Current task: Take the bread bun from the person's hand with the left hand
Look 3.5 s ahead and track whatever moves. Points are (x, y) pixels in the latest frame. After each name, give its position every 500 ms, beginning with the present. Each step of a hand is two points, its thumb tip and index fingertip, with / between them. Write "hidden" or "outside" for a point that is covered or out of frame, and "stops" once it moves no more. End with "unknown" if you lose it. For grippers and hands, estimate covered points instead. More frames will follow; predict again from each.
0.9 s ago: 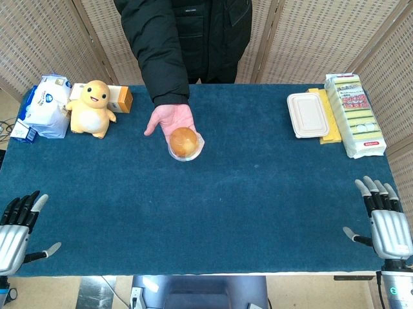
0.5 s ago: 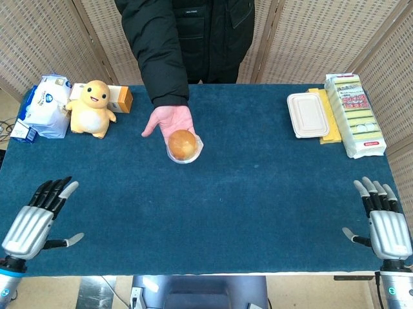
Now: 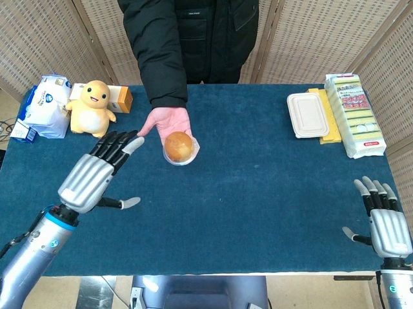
bread bun in clear cup: (180, 148) (180, 147) (177, 143) (174, 140) (180, 143) (168, 156) (139, 175) (121, 185)
left robot hand: (140, 199)/(143, 138) (187, 174)/(193, 121) (190, 158)/(191, 119) (189, 152)/(185, 124) (197, 156)/(192, 126) (182, 171)/(179, 140) (150, 187)/(148, 160) (130, 196)/(128, 172)
person's hand: (138, 136)/(170, 156) (134, 133)/(168, 155) (131, 132)/(165, 152) (128, 130)/(163, 148) (138, 132)/(174, 149) (146, 135)/(177, 157) (155, 137)/(176, 154) (161, 138)/(176, 152)

